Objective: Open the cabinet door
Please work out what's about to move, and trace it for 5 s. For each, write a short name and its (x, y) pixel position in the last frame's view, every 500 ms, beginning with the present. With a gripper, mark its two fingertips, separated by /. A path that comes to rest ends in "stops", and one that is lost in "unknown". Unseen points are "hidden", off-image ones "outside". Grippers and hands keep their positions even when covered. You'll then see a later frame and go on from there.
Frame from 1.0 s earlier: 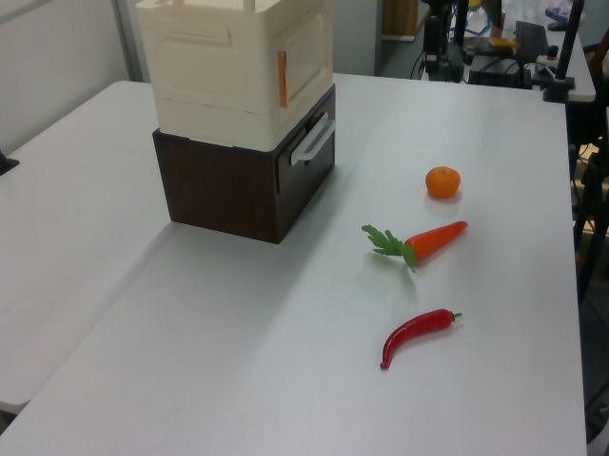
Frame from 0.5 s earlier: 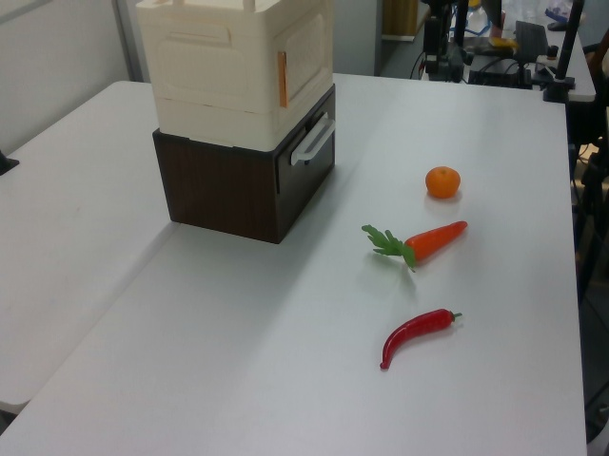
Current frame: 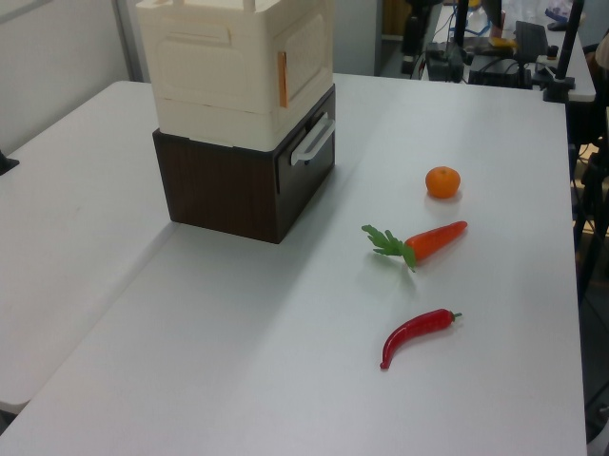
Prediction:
cream cabinet door with orange handle: (303, 58) (303, 58) (303, 58) (303, 58) (303, 58) (305, 58) (316, 60) (322, 61) (327, 61) (343, 60) (374, 49)
gripper: (417, 57)/(409, 76) (360, 44)/(341, 58) (312, 63)/(288, 78) (295, 79)/(277, 93) (287, 83)/(280, 89) (291, 83)/(287, 86) (328, 66)/(314, 78) (347, 25)/(321, 43) (316, 13)/(290, 28) (326, 38)/(303, 58) (385, 30)/(373, 53)

